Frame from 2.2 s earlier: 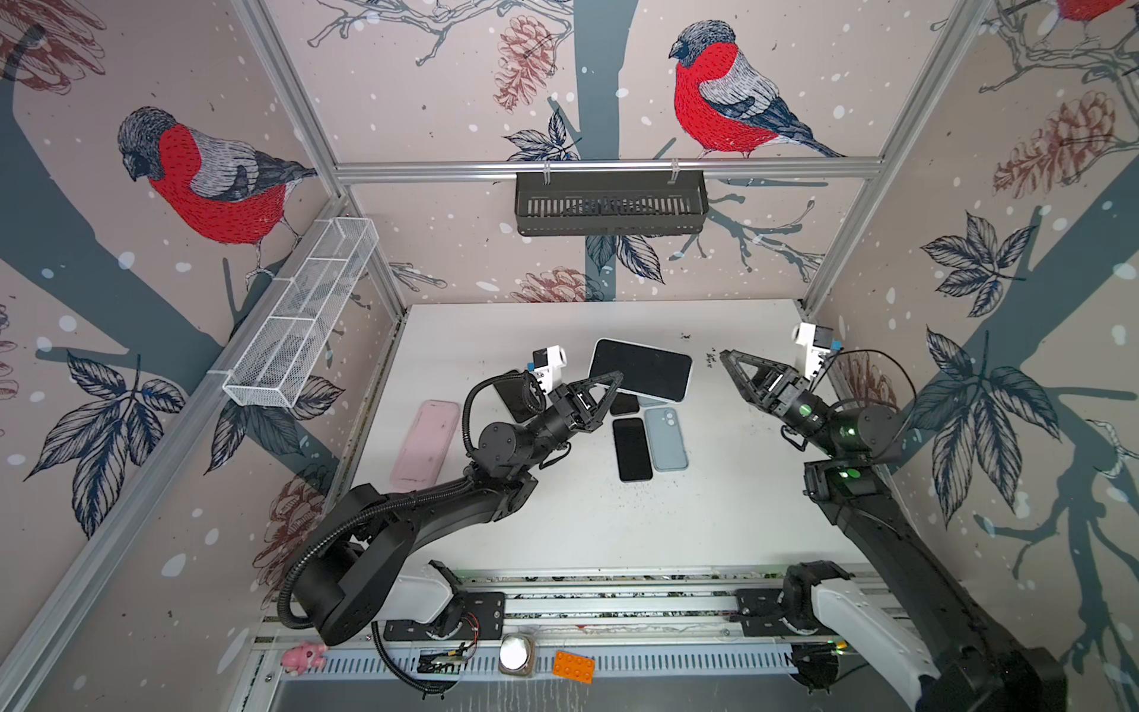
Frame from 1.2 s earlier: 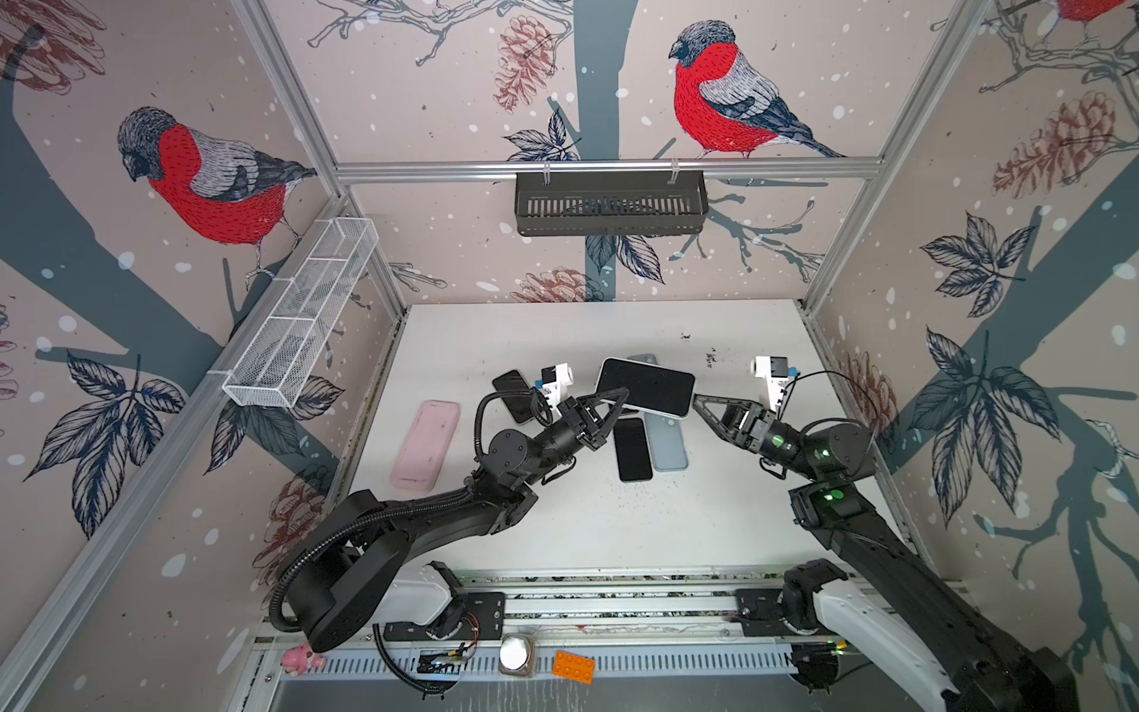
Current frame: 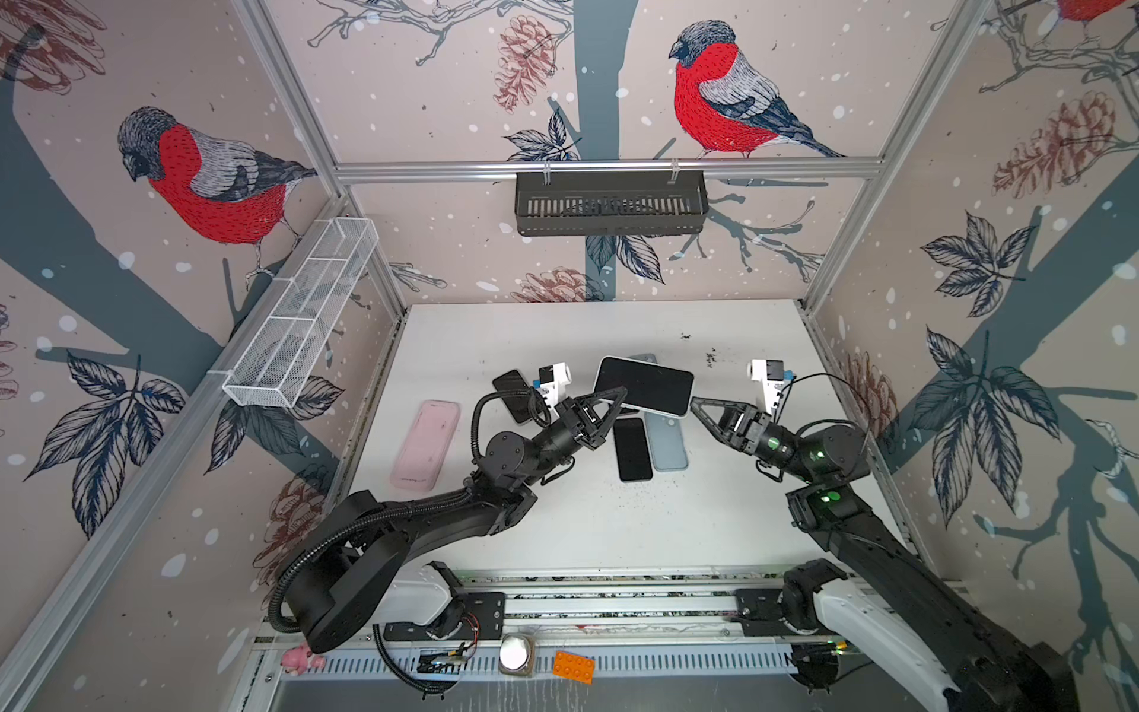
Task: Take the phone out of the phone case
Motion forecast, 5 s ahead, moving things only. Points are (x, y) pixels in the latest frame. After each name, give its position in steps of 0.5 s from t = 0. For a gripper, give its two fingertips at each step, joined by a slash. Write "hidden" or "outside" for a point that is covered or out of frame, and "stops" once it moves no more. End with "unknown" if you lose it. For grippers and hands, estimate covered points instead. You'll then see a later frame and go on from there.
black smartphone: (644, 386) (643, 384) (643, 383) (648, 392) (652, 403) (659, 413) (662, 415) (666, 418) (670, 421) (673, 424) hidden
light blue phone case: (644, 386) (643, 384) (643, 383) (648, 392) (652, 403) (659, 413) (662, 415) (666, 418) (670, 421) stops
robot's left gripper: (626, 392)/(625, 390) (626, 391)/(625, 389) (627, 390)/(627, 389) (632, 398)/(632, 396) (633, 406)/(633, 405) (636, 407)/(636, 398) (616, 400)/(629, 387) (664, 384)/(700, 401) (685, 409)/(714, 433) (685, 415)/(710, 435) (675, 415)/(693, 428)
robot's right gripper: (693, 401)/(689, 400) (692, 399)/(688, 398) (685, 396)/(684, 397) (690, 390)/(689, 391) (690, 403)/(689, 404) (693, 412)/(693, 413) (698, 414)/(698, 415) stops

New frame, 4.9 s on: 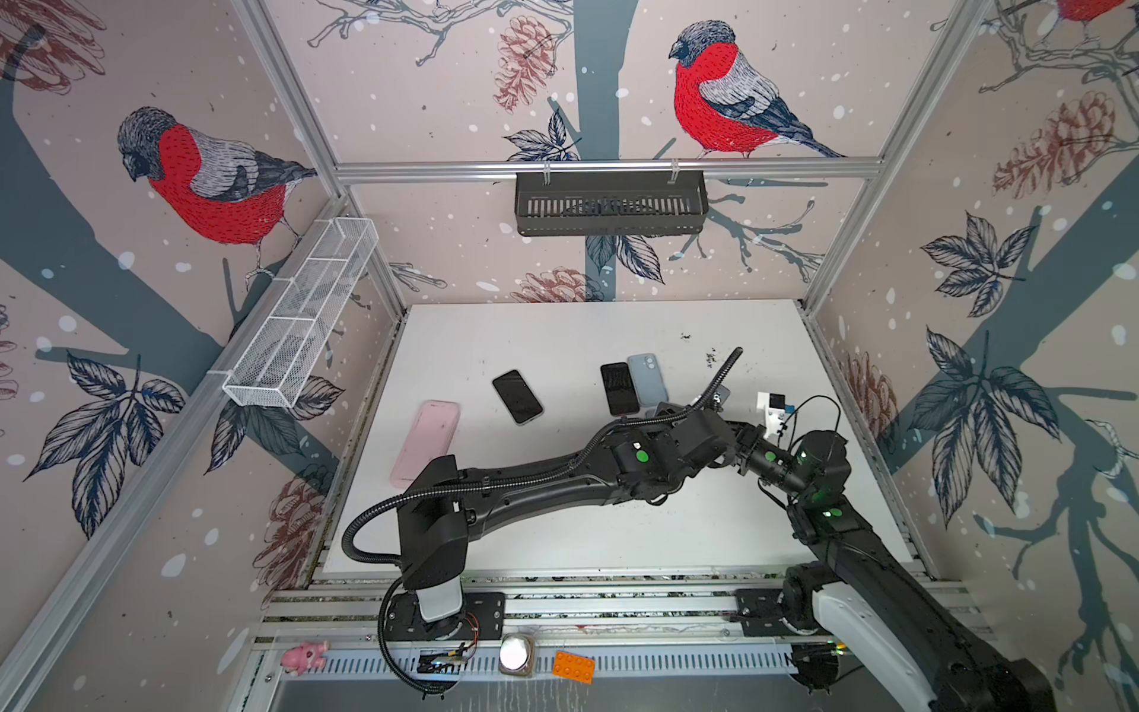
black smartphone: hidden hidden hidden hidden hidden hidden (589, 459) (569, 473) stops
light blue phone case: (678, 425) (678, 427) (678, 426) (677, 425) (676, 424) (672, 427) (655, 438) (624, 455) (608, 461) (604, 463) (599, 464)
robot's left gripper: (678, 414)/(698, 429) (686, 423)/(692, 428) (684, 423)/(687, 425) (669, 421)/(672, 424) (654, 424)/(658, 428) (615, 440)/(617, 444) (593, 462)/(594, 466) (574, 482)/(574, 486) (570, 485)/(570, 488) (570, 489)/(570, 497) (569, 479)/(568, 509)
robot's right gripper: (703, 420)/(703, 422) (702, 422)/(702, 423) (703, 422)/(703, 423) (704, 426)/(704, 427) (708, 428)/(708, 430) (716, 428)/(716, 430) (687, 446)/(688, 449) (650, 463)/(651, 466) (631, 470)/(632, 473) (618, 481)/(621, 491) (605, 468)/(613, 501)

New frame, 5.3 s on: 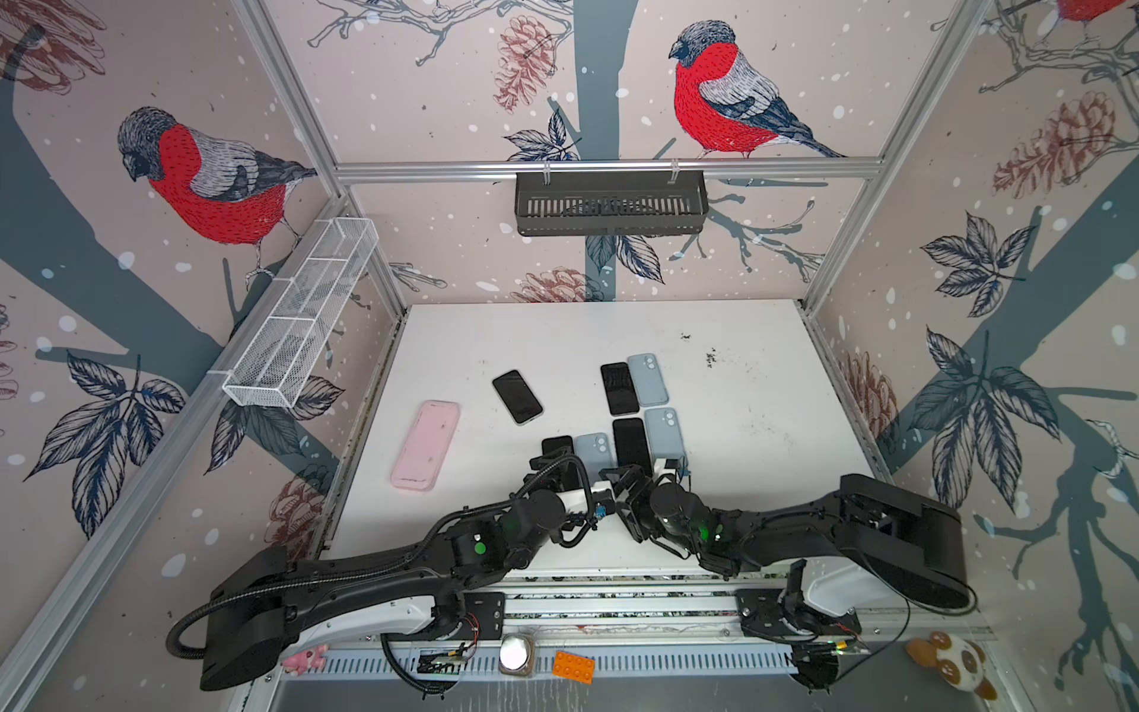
black smartphone in pale case: (518, 395) (518, 395) (518, 395) hidden (518, 395) (518, 395) (517, 396) (514, 399) (526, 405) (541, 407) (550, 406)
robot's left gripper: (568, 448)/(581, 487) (524, 388)/(571, 413) (497, 414)/(544, 411) (493, 418)/(537, 412) (502, 411)/(542, 400) (502, 410)/(539, 396) (495, 403)/(530, 388) (497, 397)/(524, 386) (511, 403)/(537, 390) (530, 399)/(554, 384) (537, 400)/(561, 386)
robot's right gripper: (601, 472)/(615, 504) (612, 470)/(635, 480) (599, 506)/(607, 504) (595, 498)/(604, 496) (595, 506)/(631, 490) (628, 472)/(664, 456) (634, 464)/(669, 448) (626, 440)/(659, 429) (590, 425)/(618, 416) (564, 425)/(584, 417) (555, 419)/(569, 415)

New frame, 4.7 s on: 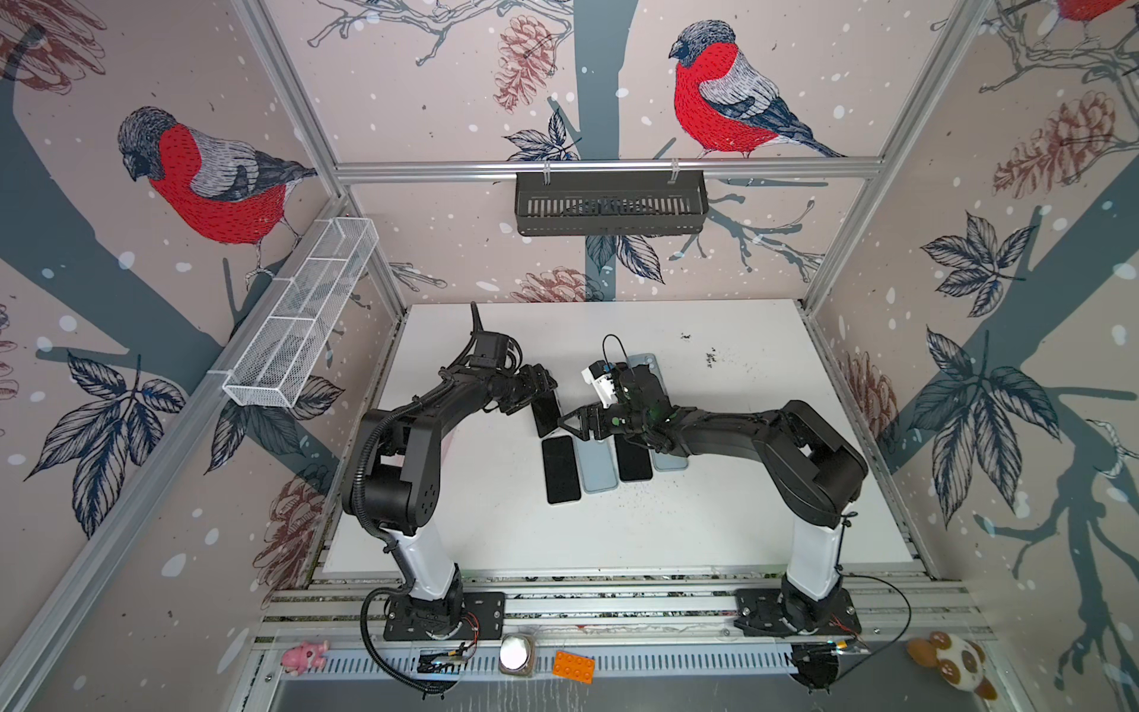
black smartphone in pale case: (545, 406) (553, 406) (577, 390) (656, 372) (661, 396) (644, 422) (639, 434) (637, 440) (628, 409) (619, 379) (612, 363)
robot's left gripper: (532, 400)/(556, 385) (541, 399)/(565, 385) (552, 386)/(576, 373) (578, 356)/(610, 372) (604, 390)/(615, 435) (619, 411)/(622, 452) (626, 415)/(627, 446) (629, 433)/(628, 439) (618, 375)/(621, 378) (598, 366)/(597, 364) (595, 369)/(595, 367)
robot's right gripper: (558, 423)/(576, 416) (557, 417)/(565, 415) (573, 409)/(576, 408) (670, 385)/(673, 383) (673, 412)/(675, 408) (652, 439)/(653, 433) (648, 449)/(648, 444) (647, 453)/(647, 447) (676, 398)/(691, 380) (689, 390)/(691, 386) (675, 393)/(670, 390)

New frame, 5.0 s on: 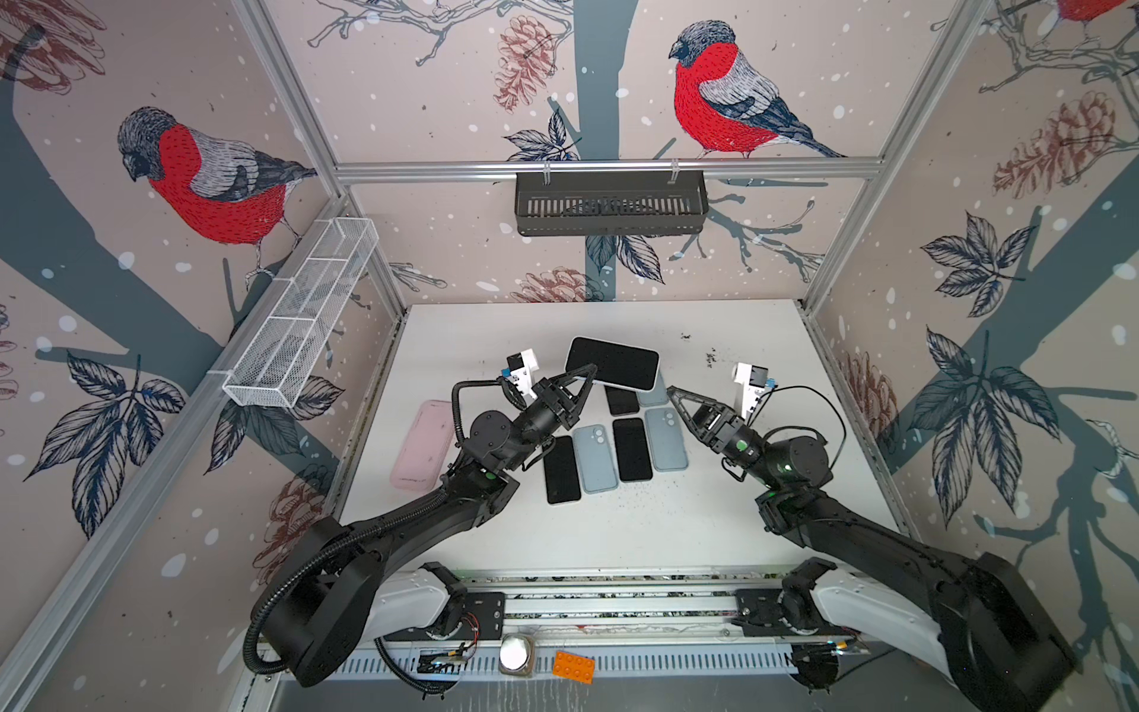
black smartphone in pale case: (612, 363) (614, 365) (616, 365) (619, 368) (627, 374) (633, 372) (625, 374) (635, 388) stops
robot's left gripper: (595, 369)/(595, 367) (597, 369)/(596, 367) (598, 370)/(598, 368) (600, 371)/(599, 369) (608, 372)/(608, 369) (612, 367)/(612, 364) (606, 368)/(607, 366) (615, 378)/(616, 376) stops
robot's right gripper: (675, 393)/(670, 390) (658, 391)/(654, 388) (653, 389)/(650, 388) (652, 393)/(651, 393) (652, 417)/(652, 413) (649, 420)/(649, 416) (684, 408)/(693, 396) (681, 391)/(682, 387) stops

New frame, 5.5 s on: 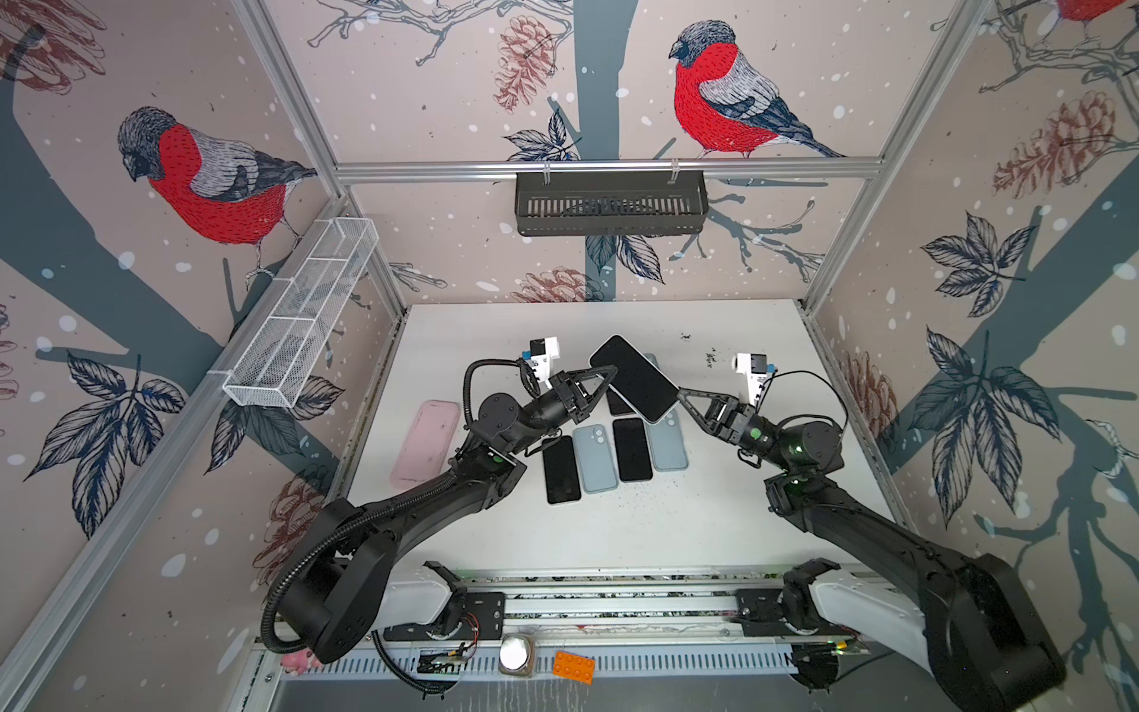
black smartphone in pale case: (635, 379) (637, 352) (639, 326) (644, 304) (648, 295) (652, 285) (655, 279) (658, 272) (662, 272) stops
robot's left gripper: (616, 371)/(616, 370) (620, 354)/(619, 352) (619, 327)/(618, 325) (627, 307)/(626, 305) (632, 296)/(631, 295) (635, 289)/(634, 287) (638, 281)/(637, 280) (641, 275)/(640, 273) stops
robot's right gripper: (678, 393)/(677, 393) (685, 366)/(683, 366) (683, 328)/(681, 330) (691, 302)/(688, 304) (695, 291)/(692, 292) (699, 281)/(695, 283) (702, 271)/(698, 273) (706, 265)/(697, 269) stops

